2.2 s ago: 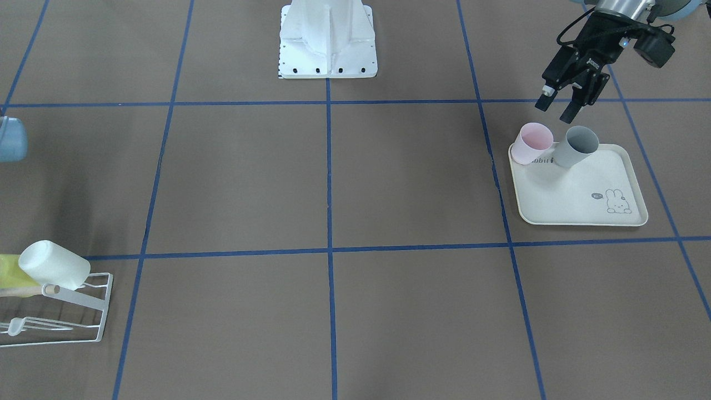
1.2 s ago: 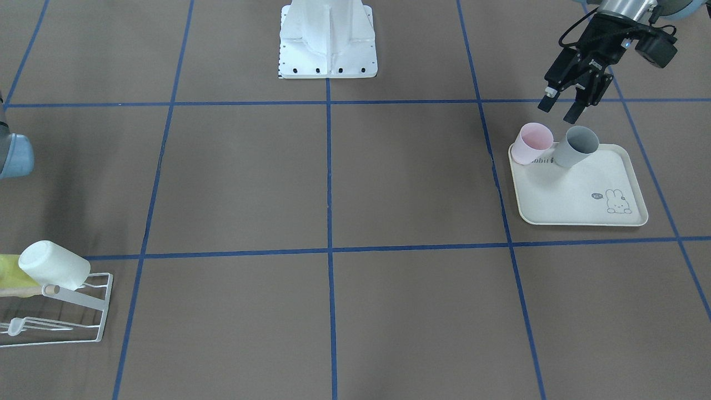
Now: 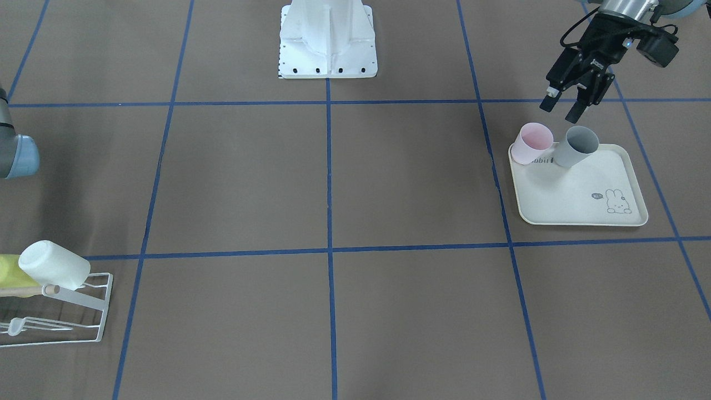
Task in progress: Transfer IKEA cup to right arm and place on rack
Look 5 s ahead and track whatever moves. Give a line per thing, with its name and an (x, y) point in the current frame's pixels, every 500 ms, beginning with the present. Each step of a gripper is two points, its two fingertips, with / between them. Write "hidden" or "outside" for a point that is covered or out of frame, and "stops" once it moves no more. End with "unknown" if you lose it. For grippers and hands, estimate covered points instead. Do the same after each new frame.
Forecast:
robot's left gripper: (569, 122)/(545, 111) (569, 122)/(545, 111) (570, 122)/(546, 111) (573, 124)/(546, 115) (588, 119)/(554, 111) (611, 123)/(574, 115) (626, 139)/(587, 132) (625, 150)/(586, 143) (616, 150)/(579, 143) (603, 150)/(580, 145) (599, 149)/(598, 149)

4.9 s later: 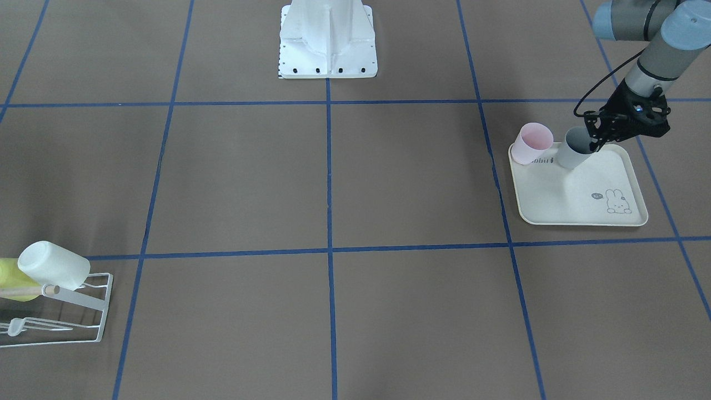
grey cup: (574, 148) (630, 167) (650, 200) (639, 218) (580, 213) (520, 170) (461, 126) (410, 96) (375, 94) (340, 93) (323, 91)
robot's left gripper: (595, 148)/(594, 148) (655, 162)/(653, 162) (692, 191)/(691, 191) (655, 214)/(654, 214) (586, 200)/(586, 201) (479, 159)/(480, 159) (437, 108)/(438, 107) (402, 88)/(403, 88) (370, 89)/(372, 89) (337, 91)/(338, 91) (320, 88)/(321, 88)
robot's right gripper: outside outside outside (24, 205)/(12, 227) (123, 195)/(112, 217) (207, 159)/(197, 185) (237, 121)/(237, 153) (258, 90)/(265, 130) (270, 82)/(279, 124) (282, 86)/(285, 127) (289, 87)/(290, 127)

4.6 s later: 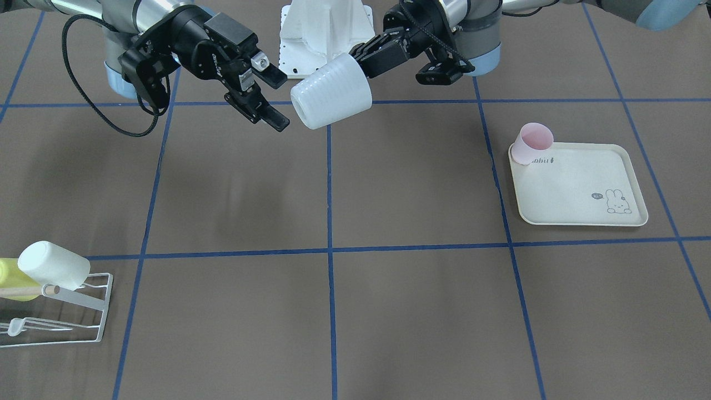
grey cup: (331, 92) (320, 90) (308, 88) (298, 86) (296, 86) (293, 88) (286, 90) (275, 95) (172, 158) (70, 221) hidden
robot's left gripper: (333, 89)/(334, 89) (315, 88)/(316, 88) (306, 85)/(307, 85) (300, 82)/(300, 82) (300, 87)/(300, 87) (299, 84)/(300, 84) (296, 80)/(311, 78) (299, 75)/(319, 71) (327, 64)/(345, 47) (386, 80)/(389, 61) (442, 107)/(427, 95)
robot's right gripper: (284, 87)/(286, 128) (290, 87)/(291, 127) (292, 86)/(293, 126) (294, 85)/(295, 124) (296, 83)/(297, 123) (300, 86)/(301, 119) (301, 89)/(301, 118) (272, 98)/(275, 130) (159, 151)/(167, 182) (44, 234)/(37, 252) outside

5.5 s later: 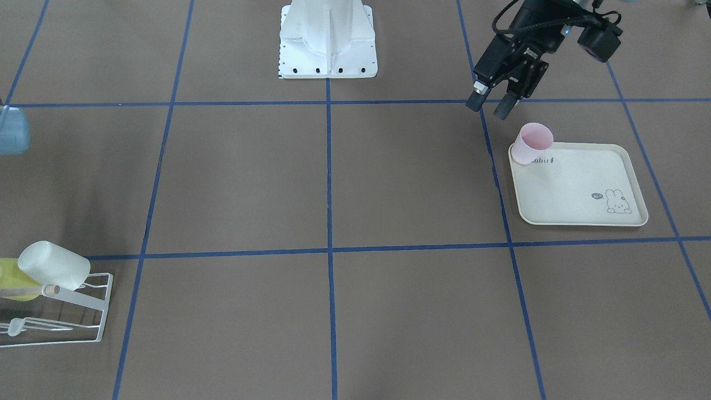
robot's left gripper: (496, 117)/(470, 109) (515, 120)/(488, 113) (518, 120)/(491, 114) (518, 120)/(492, 115) (519, 120)/(493, 115) (519, 118)/(493, 112) (518, 117)/(492, 111) (517, 115)/(492, 108) (518, 113)/(492, 105) (520, 114)/(494, 107) (546, 111)/(510, 110)

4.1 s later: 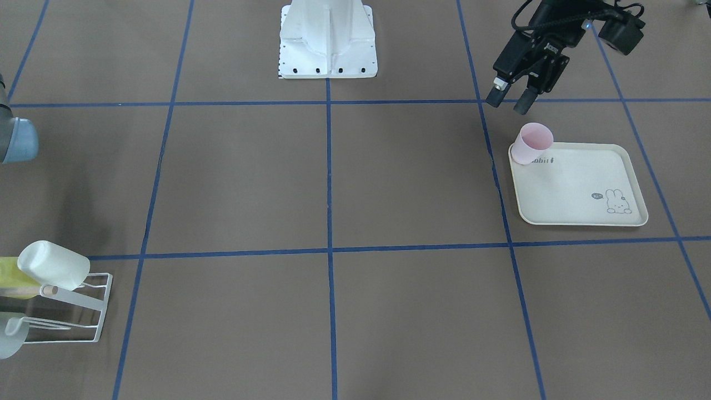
pink cup: (531, 143) (531, 143) (531, 143) (531, 143) (531, 143) (531, 143) (531, 143) (531, 143) (531, 144) (530, 145) (552, 157)
robot's left gripper: (518, 113)/(492, 105) (521, 114)/(494, 107) (549, 112)/(512, 111) (572, 114)/(528, 115) (568, 118)/(526, 116) (570, 129)/(530, 126) (572, 139)/(534, 136) (571, 138)/(534, 135) (561, 136)/(527, 133) (550, 137)/(536, 136) (550, 133)/(549, 133)
robot's right gripper: outside outside outside outside (54, 188)/(22, 208) (114, 167)/(81, 189) (131, 162)/(98, 185) stops

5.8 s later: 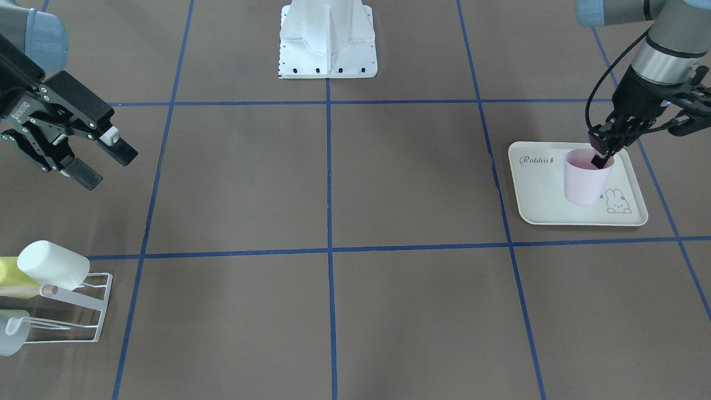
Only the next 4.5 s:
pink cup: (587, 177) (530, 165) (473, 154) (430, 107) (411, 88) (396, 79) (381, 72) (366, 64) (358, 62) (354, 61)
robot's left gripper: (599, 163)/(598, 163) (521, 177)/(520, 178) (466, 156)/(466, 157) (425, 98)/(425, 97) (400, 84)/(401, 84) (385, 74)/(385, 74) (364, 65)/(365, 65) (353, 60)/(354, 60) (348, 59)/(349, 59) (345, 58)/(346, 58)
robot's right gripper: (132, 162)/(100, 185) (146, 157)/(119, 180) (198, 140)/(179, 168) (259, 113)/(240, 146) (301, 80)/(287, 119) (320, 70)/(309, 110) (331, 66)/(318, 106) (336, 65)/(323, 103) (342, 62)/(328, 100) (346, 60)/(332, 97)

